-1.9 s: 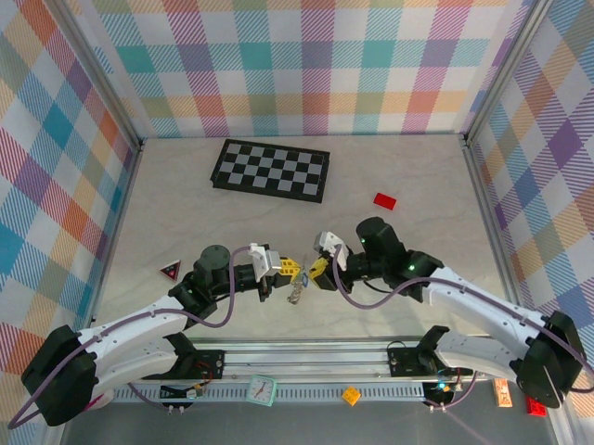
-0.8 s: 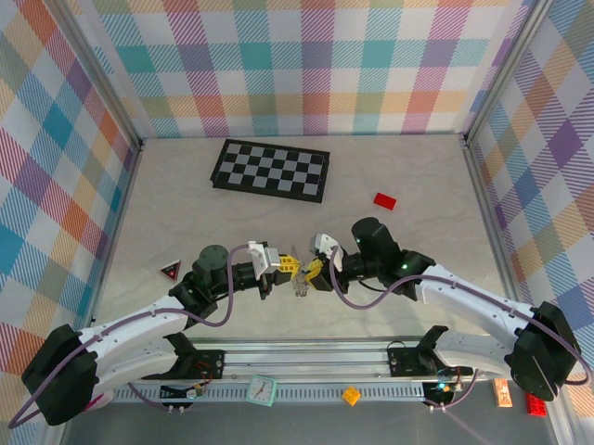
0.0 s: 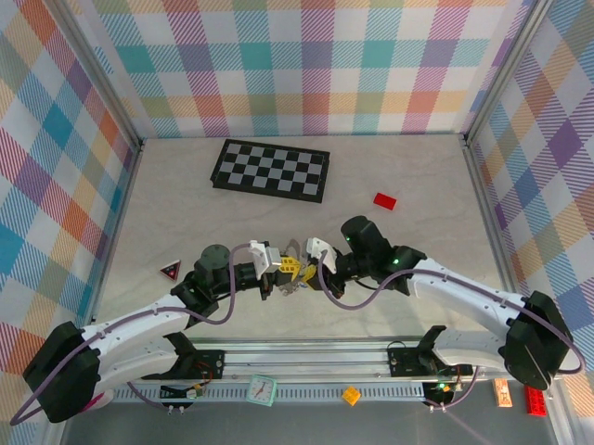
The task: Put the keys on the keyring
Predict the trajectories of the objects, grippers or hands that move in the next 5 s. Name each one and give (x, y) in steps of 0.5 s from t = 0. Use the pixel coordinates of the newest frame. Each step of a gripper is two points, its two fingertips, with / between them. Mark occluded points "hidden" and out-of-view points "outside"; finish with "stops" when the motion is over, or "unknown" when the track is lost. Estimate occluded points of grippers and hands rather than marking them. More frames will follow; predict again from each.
metal keyring holder plate: (292, 268) (305, 282) (301, 282) (301, 282) (305, 282) (302, 281) (302, 279) (298, 283) (308, 281) (287, 274) (256, 267)
key with green tag: hidden hidden hidden hidden (299, 282) (297, 283) hidden hidden (301, 278) hidden (258, 278)
robot's left gripper: (301, 267)/(301, 267) (302, 266)/(302, 266) (302, 268)/(302, 268) (302, 269)/(302, 269) (302, 269)/(302, 269) (302, 269)/(302, 269) (302, 268)/(302, 268) (299, 270)/(299, 270) (296, 262)/(300, 274) (242, 223)/(257, 234) (188, 219)/(212, 220)
robot's right gripper: (302, 281)/(302, 281) (308, 281)/(310, 271) (315, 273)/(317, 266) (308, 275)/(309, 267) (306, 277)/(307, 268) (303, 282)/(304, 272) (302, 277)/(302, 275) (310, 277)/(310, 277) (313, 269)/(313, 269) (284, 265)/(284, 265) (263, 253)/(263, 252)

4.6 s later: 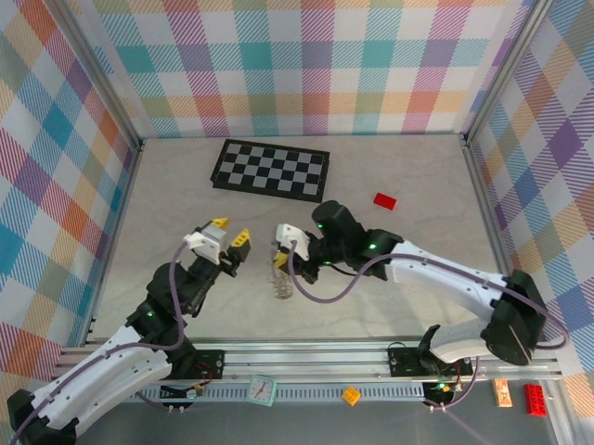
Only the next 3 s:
metal keyring holder plate: (281, 273) (250, 265) (280, 263) (291, 263) (298, 264) stops
robot's left gripper: (230, 220)/(247, 229) (187, 219)/(212, 220) (195, 225)/(220, 226) (194, 226)/(220, 227) (178, 228)/(208, 225) (180, 230)/(206, 227) (186, 229)/(216, 226)
robot's right gripper: (276, 264)/(276, 264) (269, 251)/(269, 251) (313, 262)/(313, 262) (330, 269)/(330, 269) (342, 256)/(353, 240) (392, 225)/(412, 223) (392, 217)/(412, 215)

